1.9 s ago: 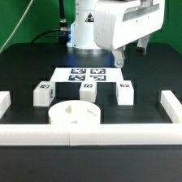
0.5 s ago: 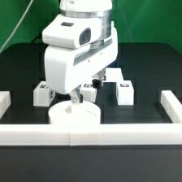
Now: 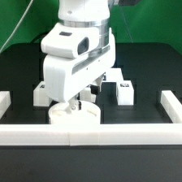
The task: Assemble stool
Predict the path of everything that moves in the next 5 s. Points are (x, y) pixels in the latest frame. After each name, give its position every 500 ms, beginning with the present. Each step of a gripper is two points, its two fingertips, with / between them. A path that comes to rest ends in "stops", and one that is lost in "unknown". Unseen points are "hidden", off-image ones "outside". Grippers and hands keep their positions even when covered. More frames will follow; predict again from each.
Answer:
round white stool seat: (75, 115) (75, 115) (75, 115) (74, 115) (91, 115) (116, 115) (141, 115) (148, 115) stops
gripper: (76, 109)/(92, 95) (73, 117)/(88, 102) (75, 114)/(84, 106) (76, 114)/(84, 106) (94, 113)/(100, 106) (128, 114)/(132, 106) (146, 114)/(151, 107) (150, 114)/(155, 106) (148, 115)/(157, 100) (144, 96)/(154, 83) (117, 90)/(132, 79)

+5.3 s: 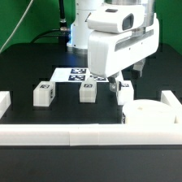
white stool leg with tags: (125, 92) (125, 92) (125, 92) (125, 92) (125, 92) (125, 92) (125, 92) hidden (130, 74) (133, 73) (136, 72)
gripper: (116, 90)/(134, 80) (106, 93)/(135, 89) (109, 91)/(140, 90) (109, 89)/(139, 88) (112, 90)/(142, 89) (111, 90)/(139, 90) (118, 94)/(135, 93) (120, 94)/(135, 93) (121, 72)/(136, 70) (123, 82)/(139, 80) (127, 70)/(144, 69)

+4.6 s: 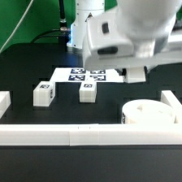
white stool leg with tags: (134, 73) (137, 72) (147, 64) (152, 72) (158, 79) (168, 90) (168, 93) (168, 96) (168, 99) (170, 99) (170, 99)
gripper: (124, 76)/(140, 75) (128, 70)/(145, 69) (138, 59)/(156, 57) (146, 71)/(164, 69) (148, 75)/(167, 73) (160, 86)/(177, 84) (160, 88)/(177, 85) (158, 94)/(175, 92) (159, 95)/(176, 92) (151, 93)/outside (151, 81)/outside

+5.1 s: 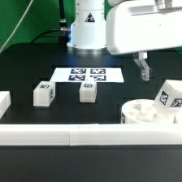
gripper: (152, 78)/outside (152, 84)/outside (151, 82)/outside (154, 91)/outside (160, 90)/(176, 86) (166, 88)/(166, 88) (163, 88)/(168, 88) (150, 84)/(180, 79) (149, 81)/outside (154, 87)/outside (155, 90)/outside

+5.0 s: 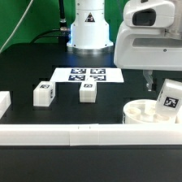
white stool leg with tags: (170, 99) (169, 99) (168, 98) (167, 96) (166, 96) (169, 94) (168, 94) (167, 94) (165, 94) (163, 94) (160, 95)
gripper: (155, 90)/outside (160, 91)/(180, 91) (159, 89)/(179, 91) (164, 87)/(180, 91) (167, 86)/(179, 92) (174, 87)/(178, 93) (176, 88)/(173, 94) (180, 88)/(174, 95) outside/(180, 82) (172, 79)/outside (167, 77)/outside

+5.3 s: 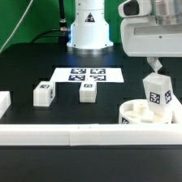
gripper: (165, 78)/outside (176, 77)/outside outside outside (170, 73)/outside (162, 75)/outside (161, 81)/outside (158, 90)/(180, 80) (151, 94)/(175, 84) (157, 92)/(169, 87) (157, 92)/(171, 87)

